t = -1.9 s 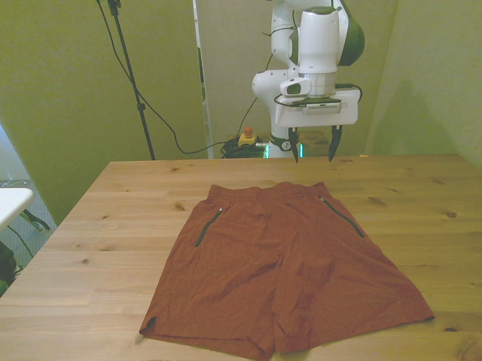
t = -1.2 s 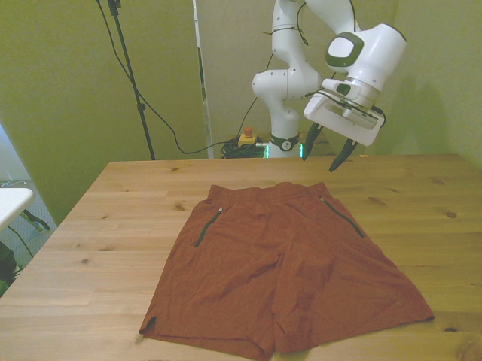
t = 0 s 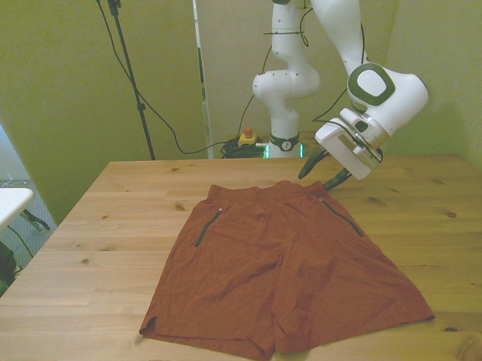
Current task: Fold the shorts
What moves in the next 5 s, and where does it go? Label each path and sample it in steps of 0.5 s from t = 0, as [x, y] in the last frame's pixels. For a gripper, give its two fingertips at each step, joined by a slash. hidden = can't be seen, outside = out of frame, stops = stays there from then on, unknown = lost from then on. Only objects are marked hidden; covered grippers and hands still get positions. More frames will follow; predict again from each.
rust-red shorts: [278, 274] [278, 274] [278, 274] [278, 274] [280, 271] [279, 265] [263, 265] [252, 266] stops
gripper: [302, 177]/[319, 190] [301, 178]/[317, 190] [307, 183]/[315, 190] [313, 188]/[314, 188] [318, 178]/[318, 178] [302, 160]/[302, 160] [261, 150]/[261, 150] [230, 167]/[230, 167] [222, 181]/[222, 181] [217, 163]/[231, 163] [290, 176]/[316, 184]

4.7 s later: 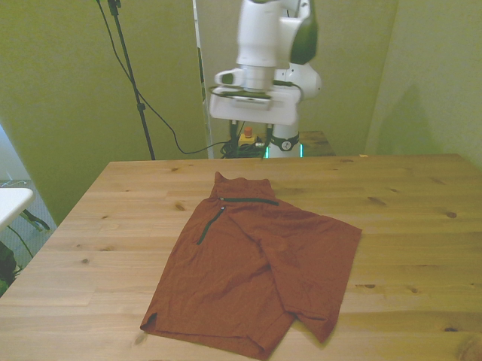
gripper: [239, 156]/[259, 158] [306, 186]/[331, 197] [326, 211]/[345, 224] [346, 213]/[364, 225] [349, 210]/[367, 220] [325, 214]/[346, 226] [317, 221]/[339, 233] [323, 228]/[336, 235] [329, 234]/[334, 236] [334, 235]/[334, 235] [313, 203]/[313, 203]

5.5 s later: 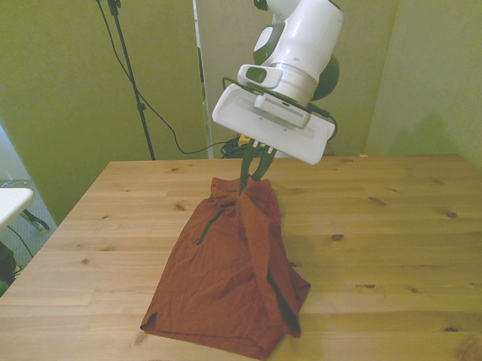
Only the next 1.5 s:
gripper: [241, 194]/[241, 194] [182, 205]/[182, 205] [149, 188]/[161, 193] [235, 182]/[261, 185]

